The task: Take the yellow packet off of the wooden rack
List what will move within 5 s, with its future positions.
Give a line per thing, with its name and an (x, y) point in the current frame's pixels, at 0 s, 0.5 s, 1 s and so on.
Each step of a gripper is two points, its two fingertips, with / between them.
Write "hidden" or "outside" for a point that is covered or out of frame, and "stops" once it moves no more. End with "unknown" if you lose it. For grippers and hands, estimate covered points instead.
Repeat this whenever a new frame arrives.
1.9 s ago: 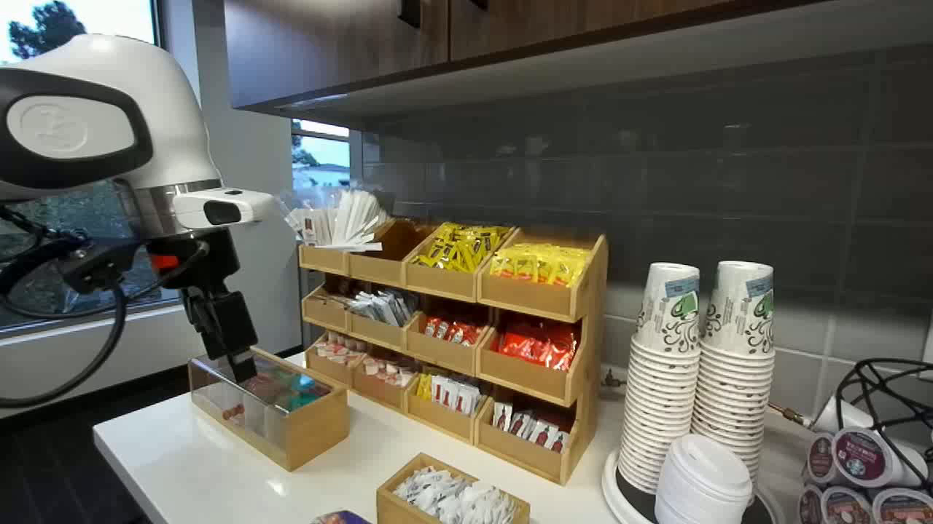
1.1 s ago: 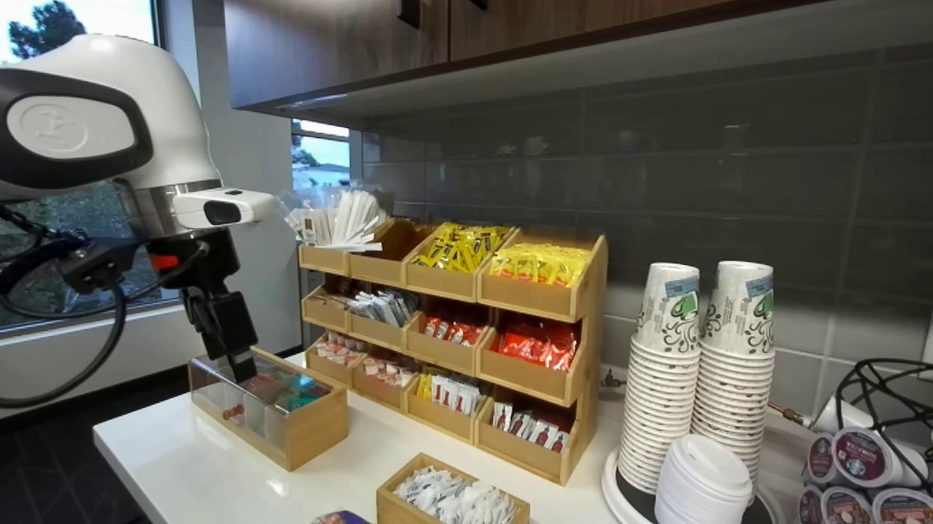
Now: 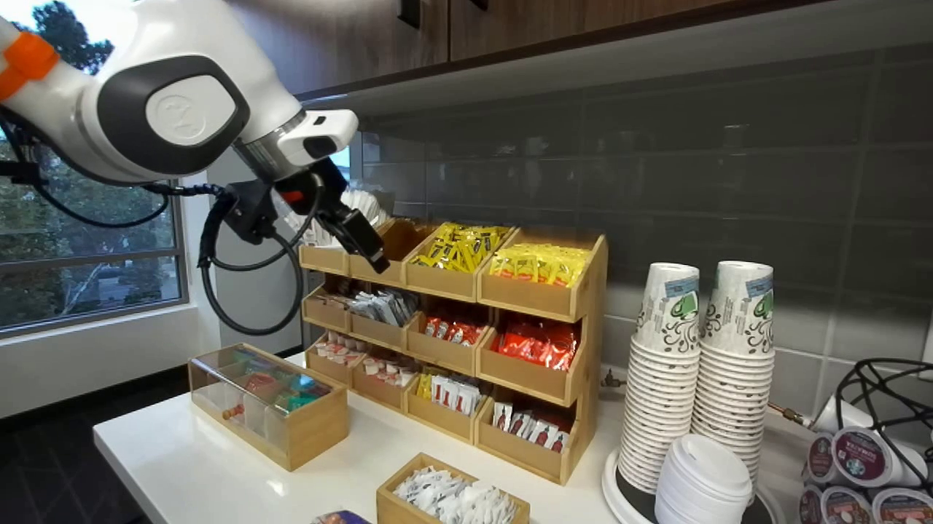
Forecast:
gripper: (384, 269)/(356, 253) (418, 245)/(389, 230) (418, 244)/(389, 229) (431, 231)/(400, 217) (451, 231)/(416, 220) (480, 231)/(442, 223) (500, 233)/(462, 226) (506, 241)/(468, 234) (492, 237)/(456, 229) (493, 237)/(458, 228) (492, 238)/(470, 232)

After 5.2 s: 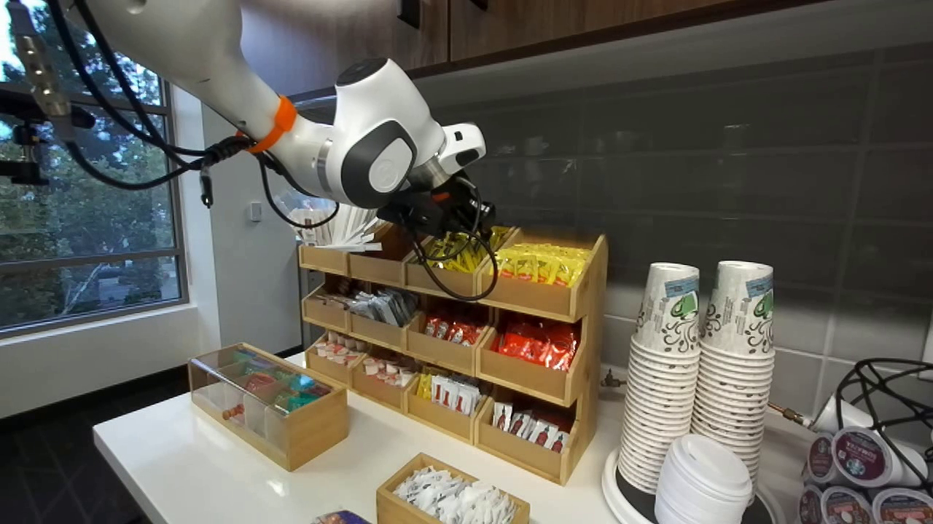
yellow packet: (481, 249) (485, 248) (488, 246) (484, 239) (483, 229) (452, 247) (422, 265) (376, 322) (326, 400) (315, 428) (325, 434)
gripper: (490, 237)/(475, 233) (489, 235)/(489, 235) (497, 233)/(497, 233) (483, 218)/(482, 218) (482, 197)/(482, 197) (470, 203)/(470, 203) (439, 215)/(439, 215) (400, 288)/(400, 288) (351, 370)/(351, 370) (342, 413)/(342, 412) (347, 402)/(347, 401)

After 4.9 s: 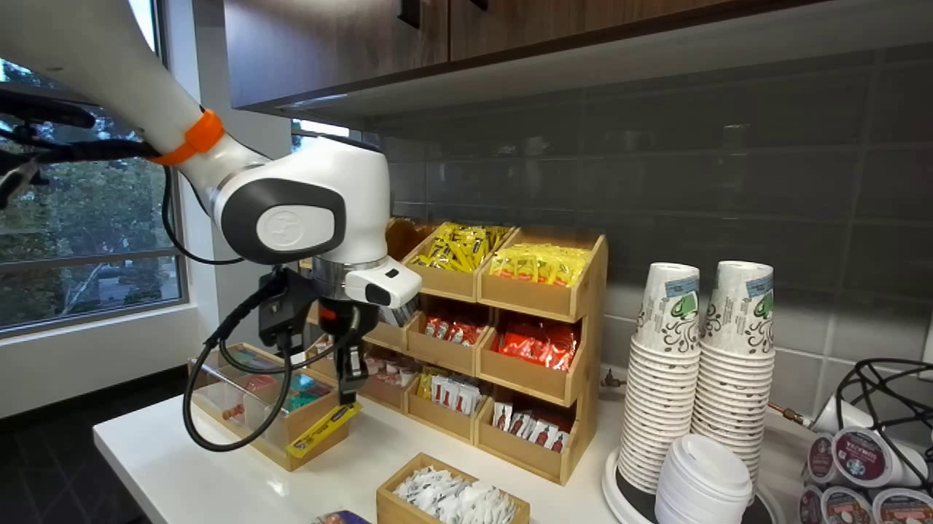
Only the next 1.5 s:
yellow packet: (322, 431) (343, 457) (369, 476) (369, 476)
gripper: (348, 402)/(348, 402) (349, 404)/(347, 397) (362, 397)/(352, 368) (369, 342)/(353, 310)

